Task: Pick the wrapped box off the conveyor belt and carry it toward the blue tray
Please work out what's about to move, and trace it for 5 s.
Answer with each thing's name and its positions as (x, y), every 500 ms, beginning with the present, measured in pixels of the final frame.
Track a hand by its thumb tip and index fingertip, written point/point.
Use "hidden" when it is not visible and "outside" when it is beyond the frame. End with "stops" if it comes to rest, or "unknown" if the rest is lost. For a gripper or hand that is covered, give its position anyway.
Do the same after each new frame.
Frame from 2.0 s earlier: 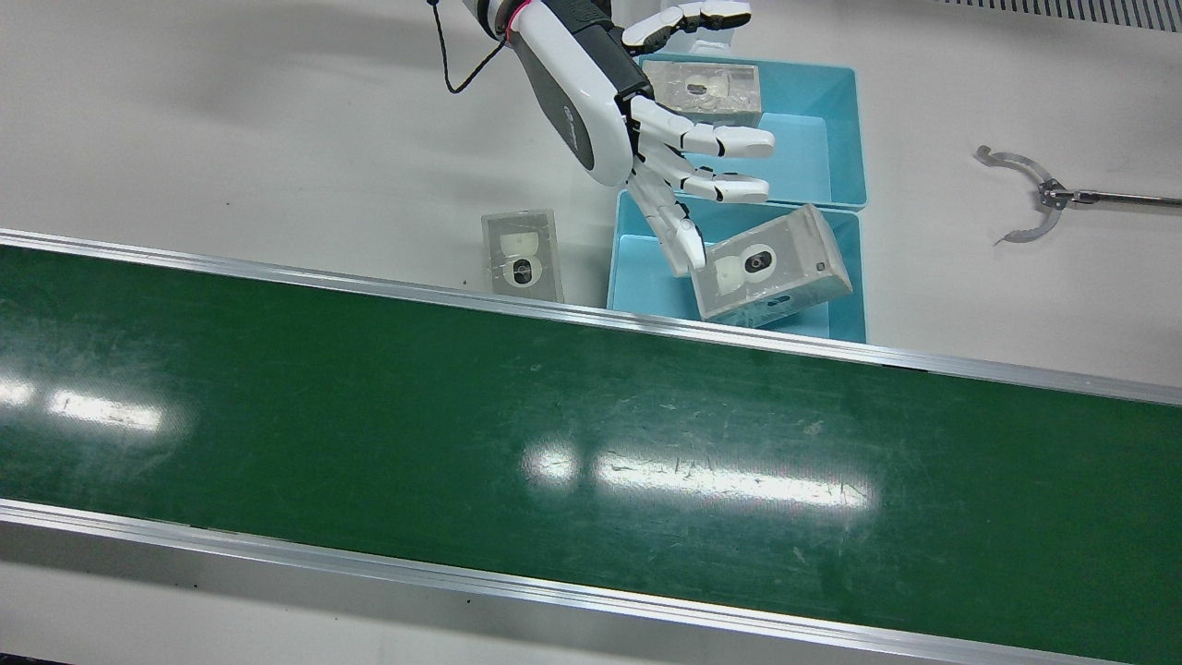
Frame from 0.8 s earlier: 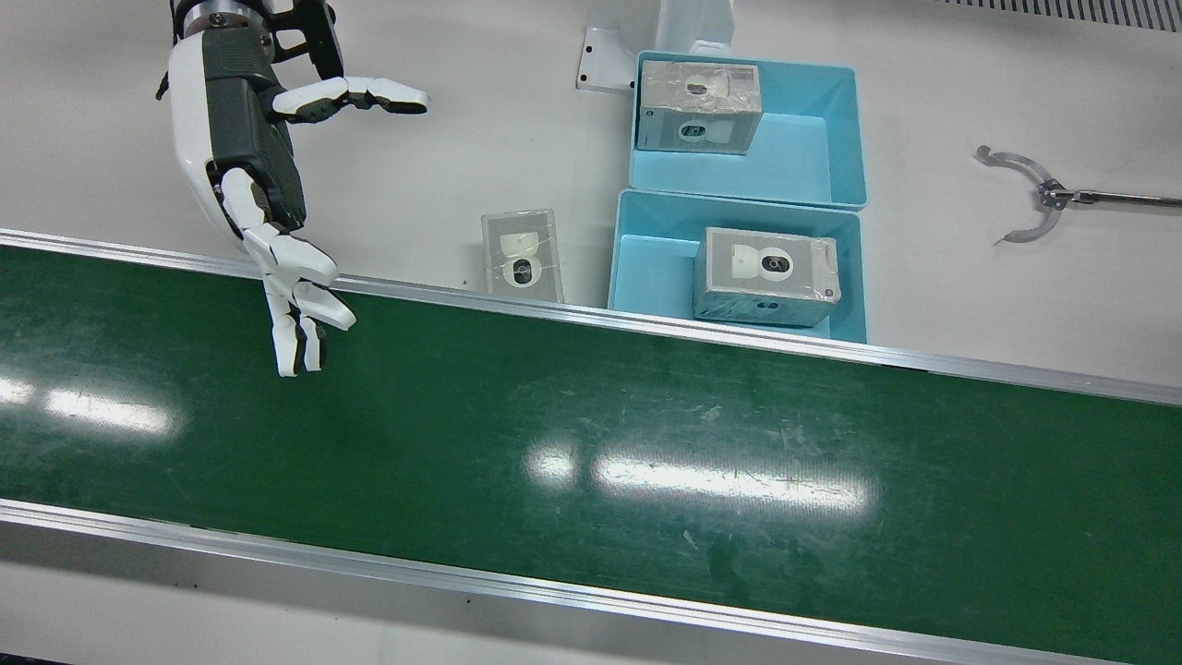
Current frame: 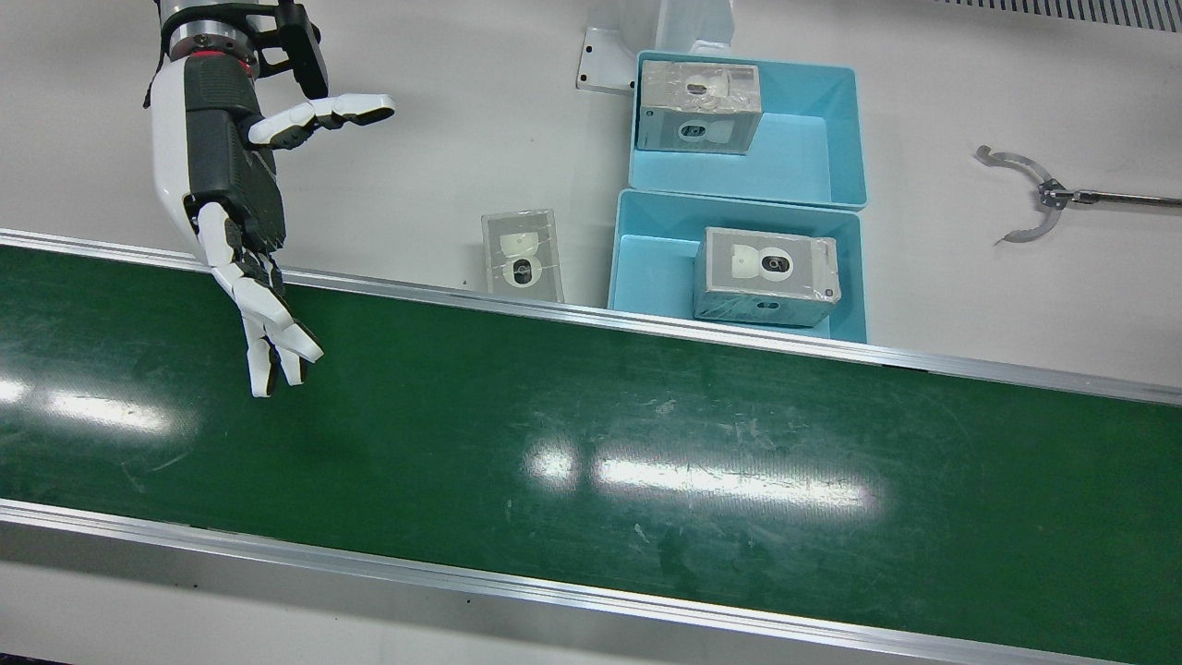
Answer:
large plastic-wrapped white box: hidden hidden (1169, 549) (1161, 544) (1151, 539) (1139, 532) (1111, 522) (1081, 514) (1044, 508) (1005, 502) (958, 496)
white five-fingered robot hand: (391, 105)/(319, 355) (390, 125)/(321, 353) (388, 145)/(323, 351) (386, 135)/(323, 354) (383, 116)/(323, 357) (382, 102)/(325, 360) (388, 113)/(334, 356) (397, 118)/(343, 353) (397, 128)/(341, 362) (394, 141)/(336, 374) (399, 190)/(334, 433)

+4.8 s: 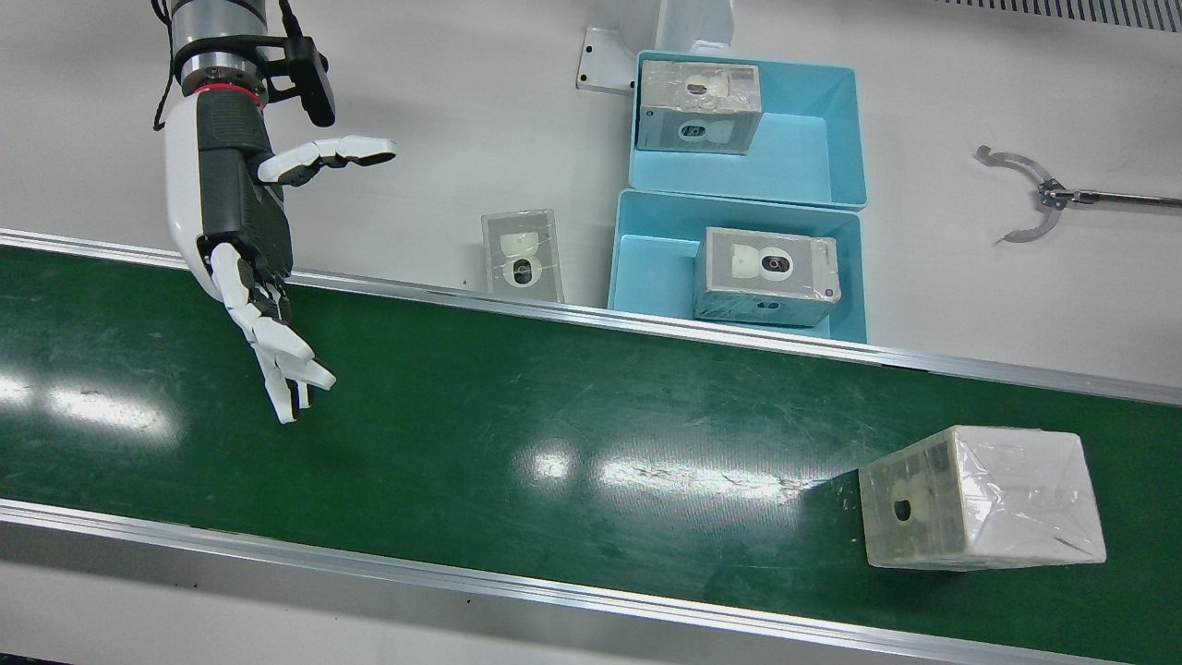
large plastic-wrapped white box: (979, 499) (915, 490) (879, 484) (843, 479) (787, 470) (740, 463) (700, 458) (654, 452) (608, 445) (558, 438) (505, 432)
white five-fingered robot hand: (391, 150)/(332, 382) (414, 272)/(338, 536) (436, 279)/(371, 507) (458, 286)/(403, 477) (422, 287)/(356, 491) (388, 289)/(310, 512) (395, 299)/(318, 515) (408, 312)/(332, 520) (421, 325)/(345, 525) (430, 328)/(356, 520) (437, 328)/(365, 512)

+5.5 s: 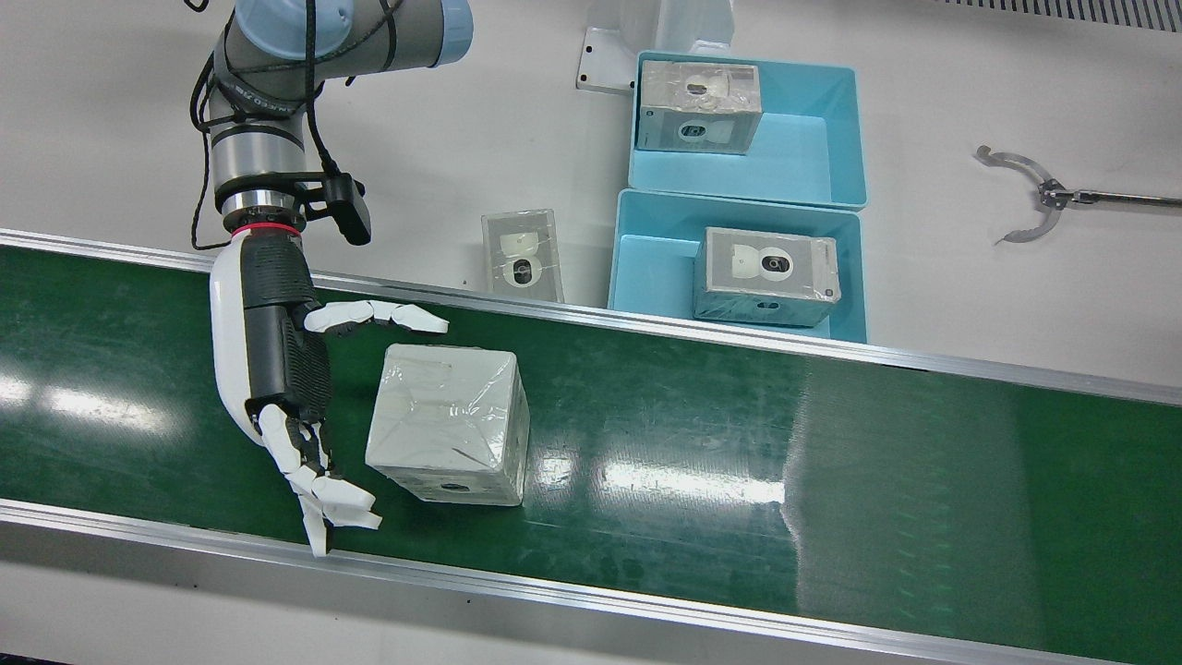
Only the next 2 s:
large plastic-wrapped white box: (449, 425) (468, 379) (487, 333) (570, 245) (700, 125)
white five-fingered robot hand: (445, 327)/(375, 502) (467, 288)/(419, 454) (489, 249)/(464, 406) (553, 163)/(563, 310) (647, 44)/(703, 179)

